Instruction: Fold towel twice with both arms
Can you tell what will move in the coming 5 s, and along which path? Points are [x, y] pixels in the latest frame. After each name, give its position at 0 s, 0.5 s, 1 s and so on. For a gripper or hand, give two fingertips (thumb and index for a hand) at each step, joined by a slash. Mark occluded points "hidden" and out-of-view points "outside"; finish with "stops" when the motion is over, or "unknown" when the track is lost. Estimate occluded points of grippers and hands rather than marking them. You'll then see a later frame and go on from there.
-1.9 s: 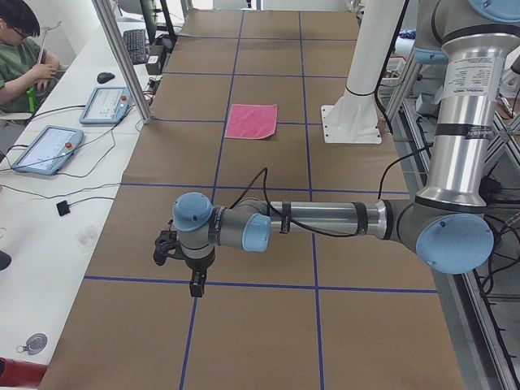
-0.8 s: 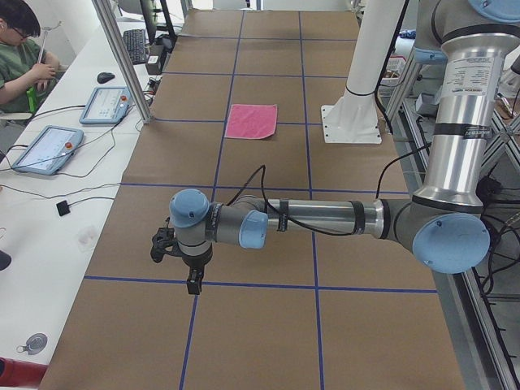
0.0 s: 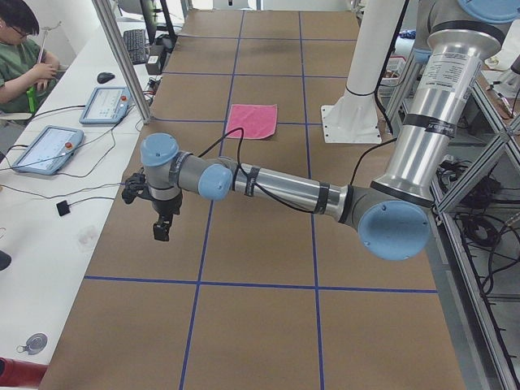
hand on the left: [53, 67]/[57, 76] [39, 57]/[40, 66] [26, 47]/[23, 57] [17, 33]/[12, 37] [9, 17]/[3, 15] [7, 12]/[1, 8] [8, 14]/[2, 10] [9, 16]/[4, 12] stops
hand on the right: [43, 81]/[39, 88] [33, 65]/[27, 70] [22, 48]/[16, 53] outside outside outside outside outside outside outside outside
robot's left gripper: [166, 241]/[177, 217] [181, 192]/[186, 172] [215, 151]/[213, 133] [240, 134]/[235, 116] [255, 130]/[251, 112] [265, 133]/[262, 118] [266, 137]/[263, 124] [266, 137]/[264, 129] [268, 135]/[267, 130] stops
robot's right gripper: [232, 5]/outside [225, 27]/[229, 18] [230, 34]/[234, 28] [236, 37]/[240, 34] [238, 42]/[242, 39] [243, 48]/[245, 46] [245, 52]/[247, 50] stops

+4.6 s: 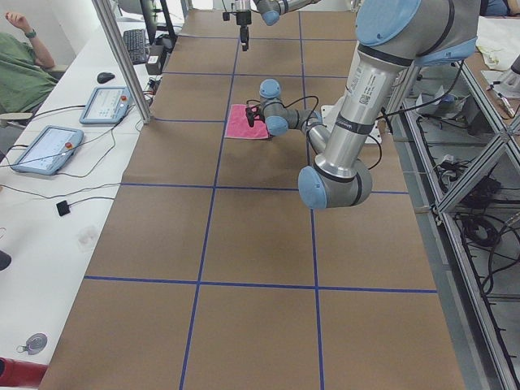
hand on the left: [11, 18]/[6, 14] [11, 18]/[6, 14] [11, 18]/[6, 14] [11, 19]/[6, 15] [11, 19]/[6, 15] [11, 19]/[6, 15] [11, 19]/[6, 15] [11, 19]/[6, 15] [13, 19]/[7, 15] [14, 24]/[8, 20] [15, 27]/[9, 25]
robot's right gripper: [245, 52]/[247, 50] [245, 52]/[247, 50] [245, 52]/[247, 50] [245, 52]/[247, 50] [245, 52]/[247, 50] [246, 52]/[247, 50] [247, 51]/[249, 49] [250, 53]/[252, 51] [255, 69]/[259, 67] [263, 87]/[268, 84] [264, 99]/[270, 95]

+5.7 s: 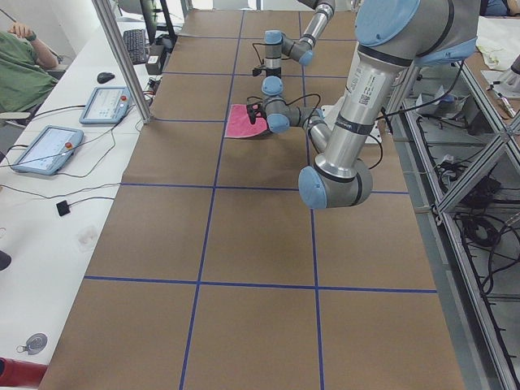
hand on the left: [15, 29]/[10, 30] [15, 31]/[10, 32] [16, 32]/[10, 33] [17, 33]/[11, 34] [18, 34]/[11, 35] [18, 34]/[11, 35] [6, 27]/[3, 26] [3, 26]/[0, 26] [4, 29]/[0, 30] stops
robot's left gripper: [269, 128]/[269, 128] [269, 128]/[269, 128] [269, 128]/[269, 128] [269, 128]/[269, 128] [271, 120]/[270, 120] [268, 118]/[268, 117] [258, 118]/[258, 118] [254, 122]/[254, 122] [250, 121]/[250, 120] [245, 124]/[245, 124] [242, 127]/[242, 127]
robot's right gripper: [272, 106]/[276, 102] [274, 108]/[277, 104] [274, 109]/[276, 106] [274, 106]/[274, 106] [273, 97]/[273, 97] [270, 91]/[270, 91] [265, 89]/[265, 89] [260, 91]/[260, 91] [253, 93]/[253, 93] [249, 96]/[249, 96] [247, 97]/[247, 97]

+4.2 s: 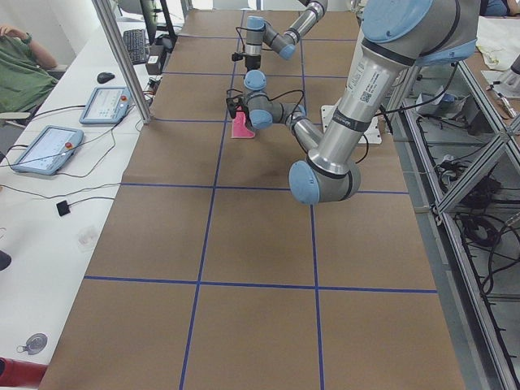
robot's left gripper: [248, 122]/[248, 122] [243, 126]/[243, 126] [242, 127]/[242, 127] [242, 123]/[242, 123] [241, 125]/[241, 125] [241, 128]/[241, 128] [241, 129]/[241, 129] [242, 131]/[239, 124] [244, 132]/[237, 116] stops
robot's right gripper: [251, 95]/[251, 95] [248, 96]/[248, 96] [247, 98]/[247, 98] [246, 98]/[246, 98] [246, 98]/[246, 98] [243, 98]/[243, 98] [243, 98]/[243, 98] [240, 99]/[244, 97] [238, 97]/[246, 93] [233, 89]/[241, 86] [230, 80]/[238, 78]

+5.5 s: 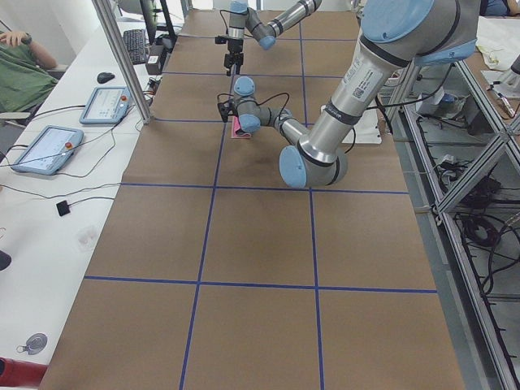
robot's left gripper: [242, 130]/[236, 114] [243, 131]/[237, 115] [241, 129]/[235, 113] [240, 126]/[234, 111] [239, 125]/[233, 109] [236, 123]/[230, 108] [235, 121]/[229, 106] [234, 120]/[228, 105] [226, 117]/[220, 101] [214, 116]/[208, 100] [207, 127]/[200, 110]
robot's right gripper: [229, 77]/[237, 75] [229, 76]/[238, 74] [230, 76]/[238, 74] [230, 76]/[238, 74] [230, 76]/[238, 74] [229, 75]/[238, 73] [230, 74]/[238, 72] [231, 72]/[238, 69] [231, 71]/[239, 69] [236, 77]/[243, 75] [244, 95]/[250, 92]

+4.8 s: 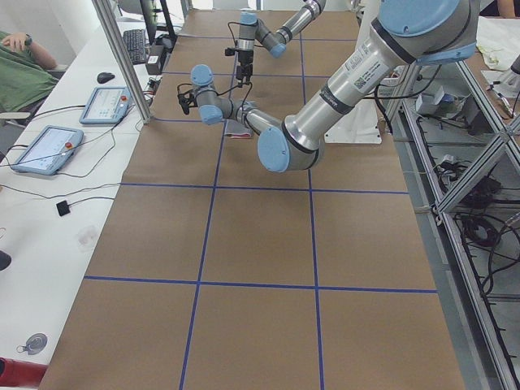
robot's left gripper: [209, 122]/[202, 106] [207, 129]/[200, 112] [207, 130]/[201, 113] [208, 133]/[202, 116] stops
robot's right gripper: [241, 88]/[247, 86] [245, 99]/[251, 95] [246, 101]/[252, 97] [247, 103]/[251, 99] stops

